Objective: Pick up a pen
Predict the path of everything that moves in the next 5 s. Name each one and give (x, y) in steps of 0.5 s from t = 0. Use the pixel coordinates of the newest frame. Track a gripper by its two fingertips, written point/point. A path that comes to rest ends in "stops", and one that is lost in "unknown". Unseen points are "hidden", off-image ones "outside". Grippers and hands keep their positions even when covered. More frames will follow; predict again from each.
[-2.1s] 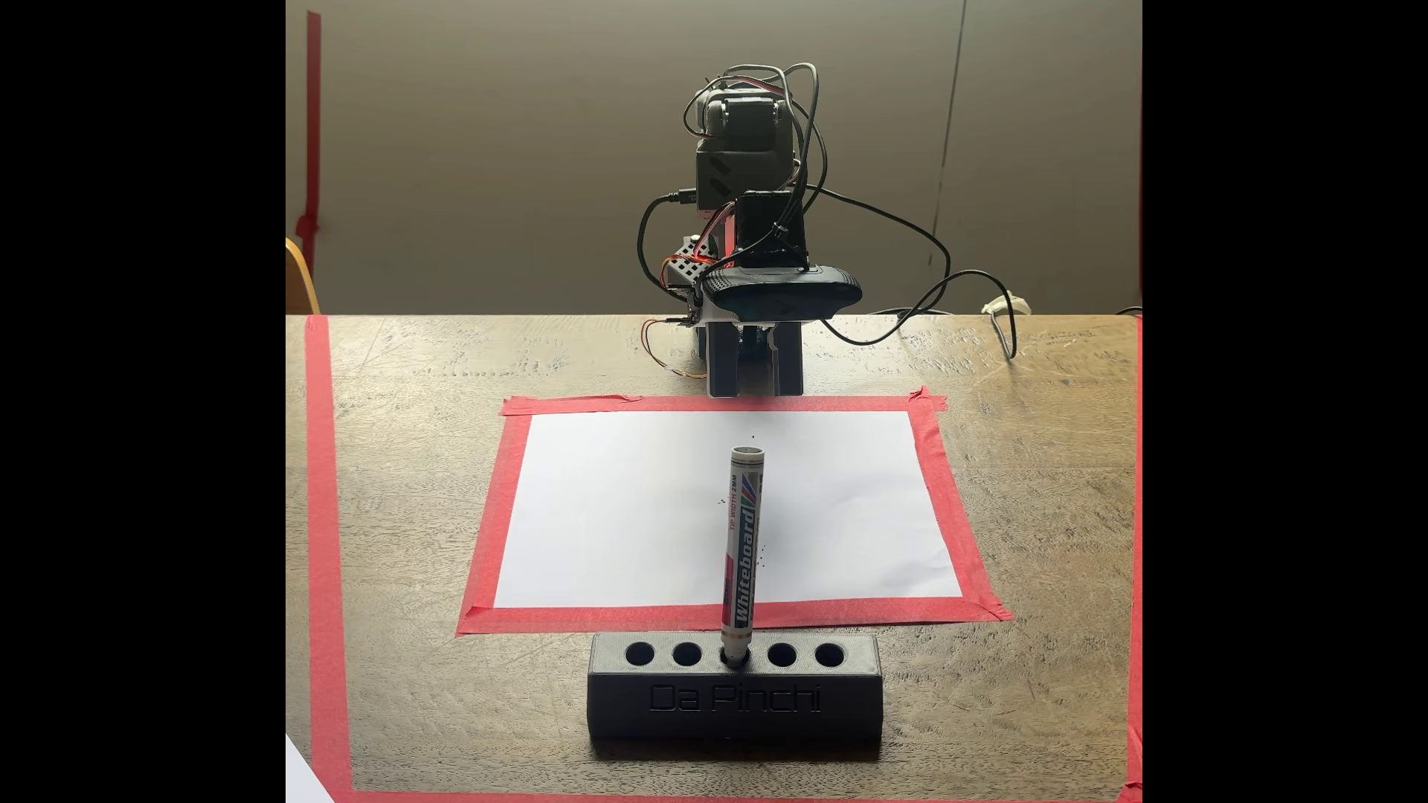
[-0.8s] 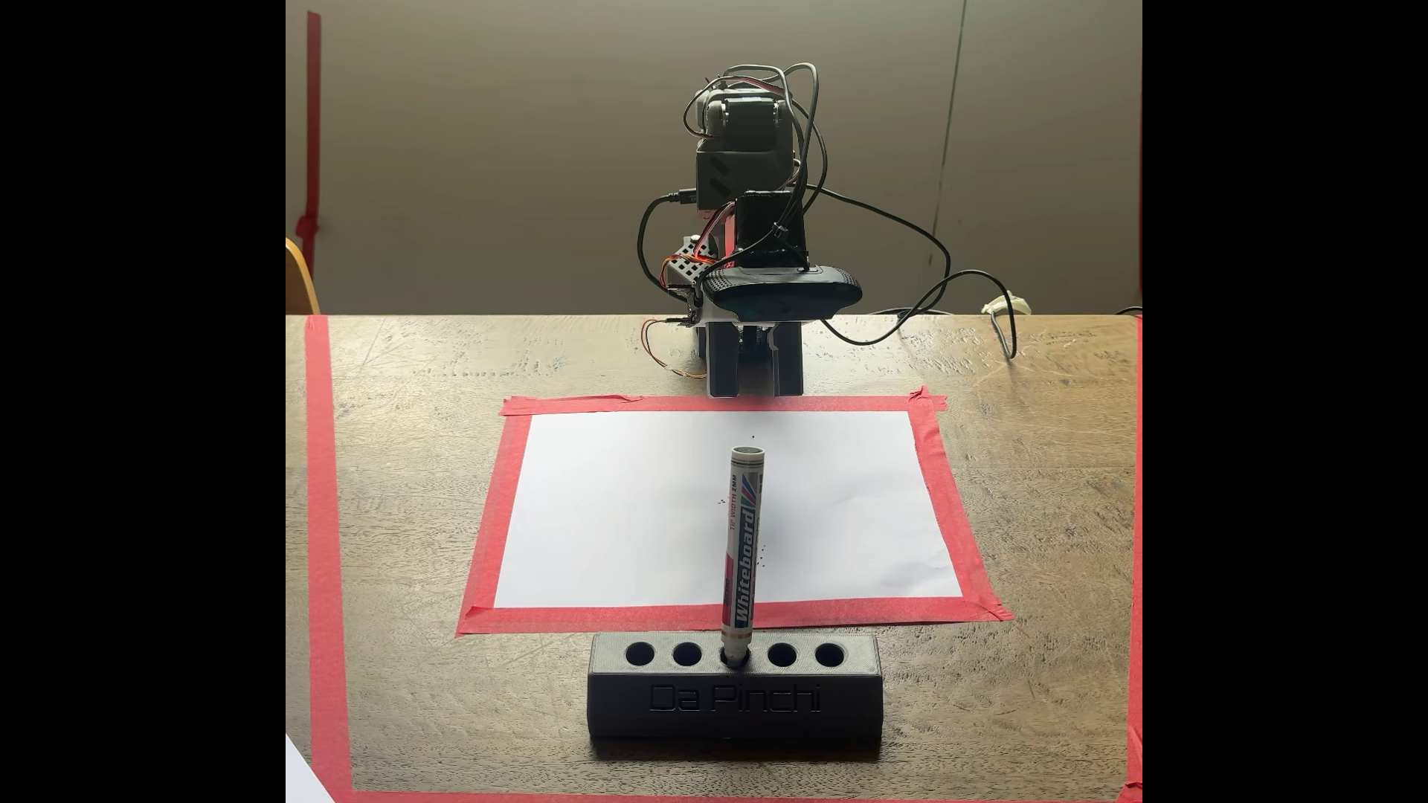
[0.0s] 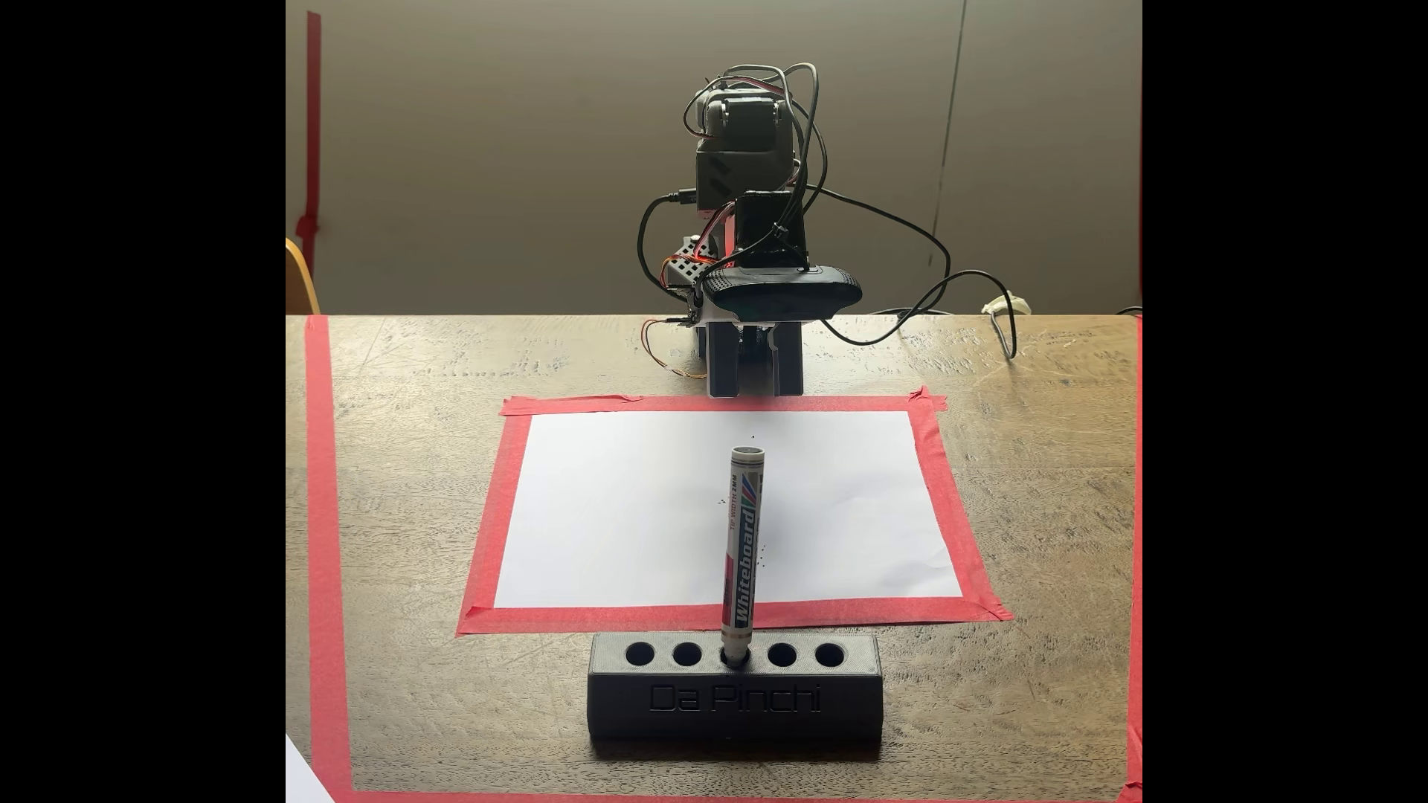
black robot gripper: (723, 395)/(790, 395) (725, 395)/(792, 395) (725, 395)/(792, 395) (725, 395)/(792, 395) (722, 387)/(789, 388) (706, 347)/(780, 350) (705, 321)/(788, 327) (718, 389)/(805, 393) (716, 450)/(804, 452) (694, 479)/(784, 481) (698, 477)/(785, 479)

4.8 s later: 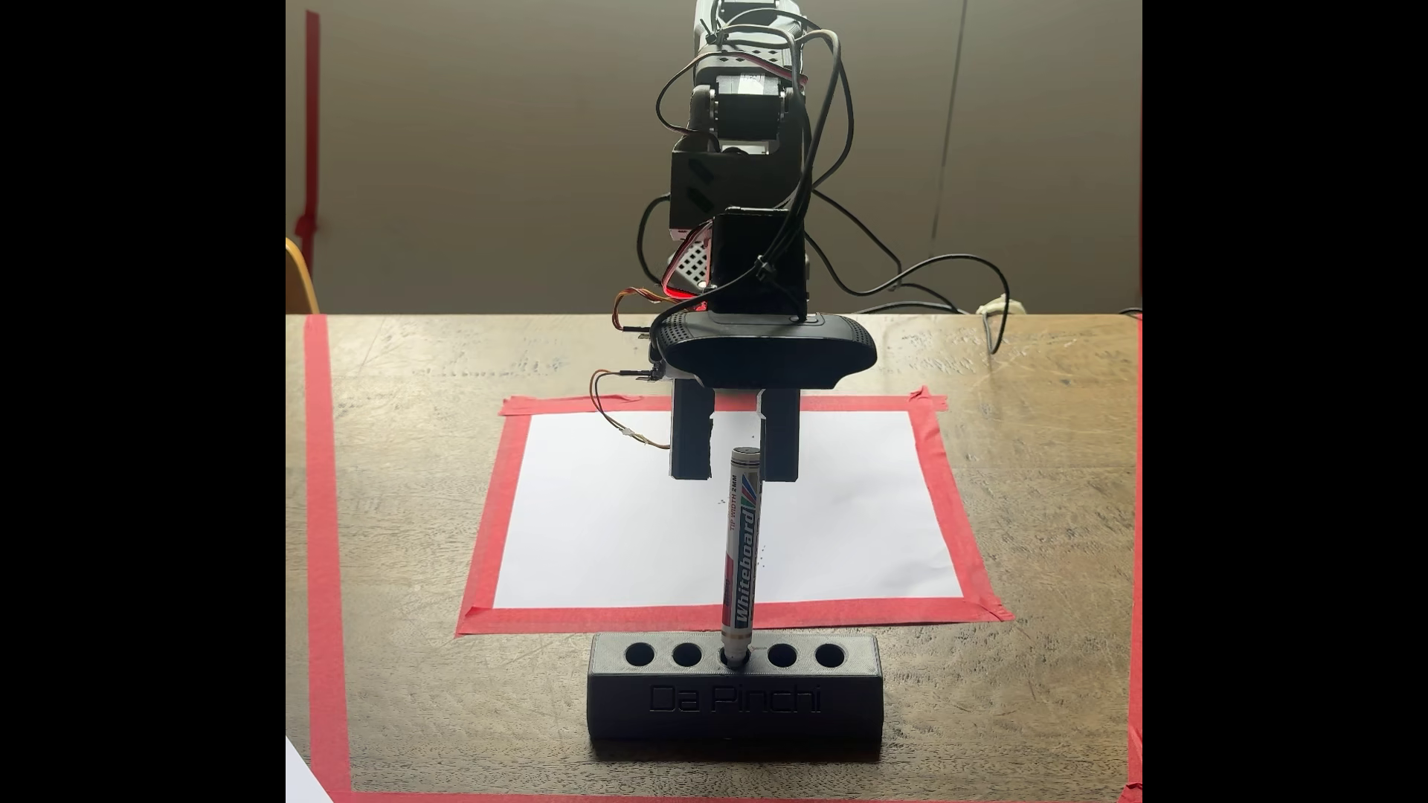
black robot gripper: (692, 477)/(781, 480) (707, 477)/(792, 477) (725, 475)/(808, 475) (727, 486)/(808, 485) (722, 489)/(804, 487) (718, 499)/(801, 496) (719, 502)/(802, 499) (720, 496)/(802, 493) (720, 497)/(802, 494) (716, 509)/(798, 505) (706, 509)/(787, 506)

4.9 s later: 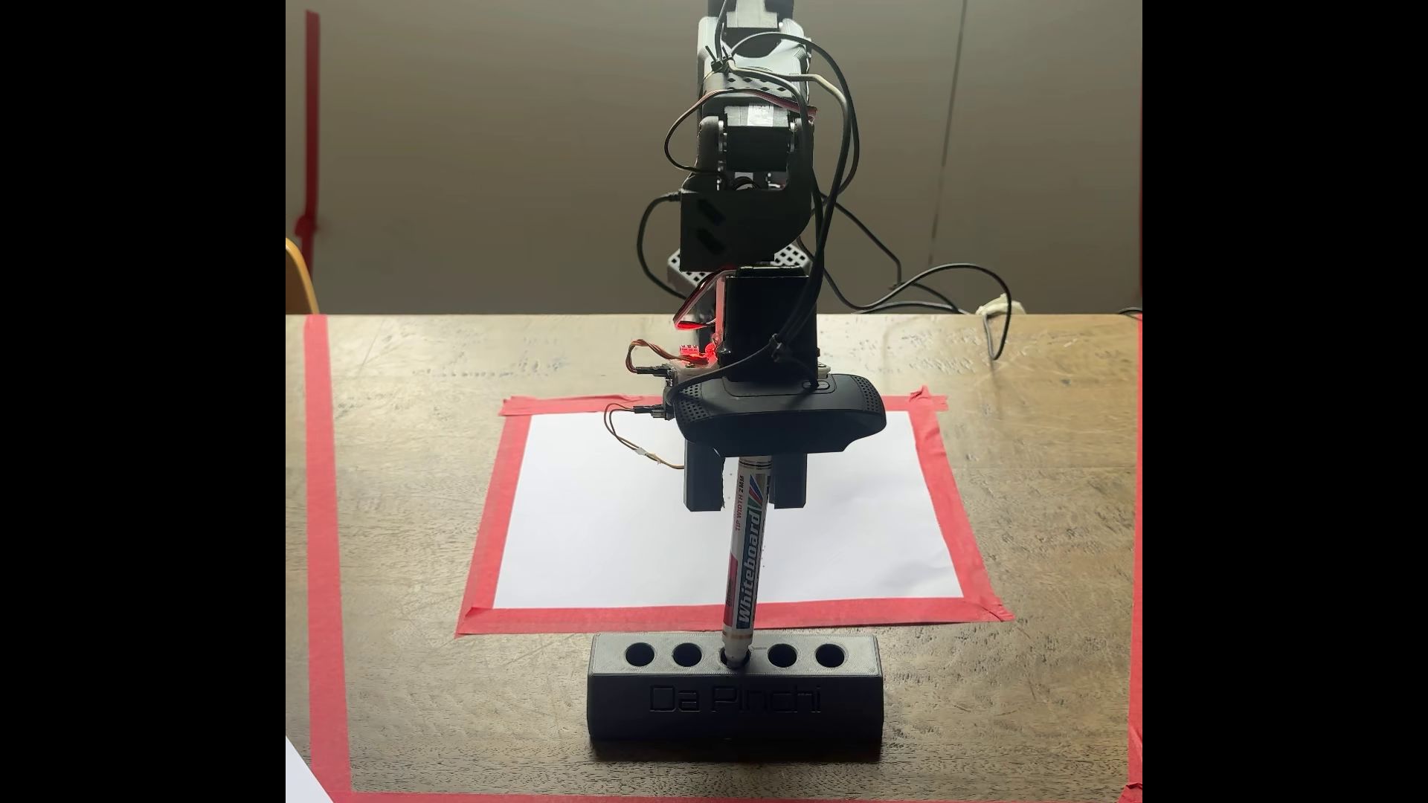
whiteboard marker pen: (743, 571) (743, 571) (743, 570) (743, 567) (743, 564) (748, 529) (738, 455) (732, 384) (733, 360) stops
black robot gripper: (705, 509)/(788, 506) (711, 509)/(785, 505) (716, 508)/(783, 504) (716, 505)/(779, 502) (716, 502)/(776, 500) (718, 472)/(780, 469) (708, 399)/(770, 398) (706, 335)/(762, 334) stops

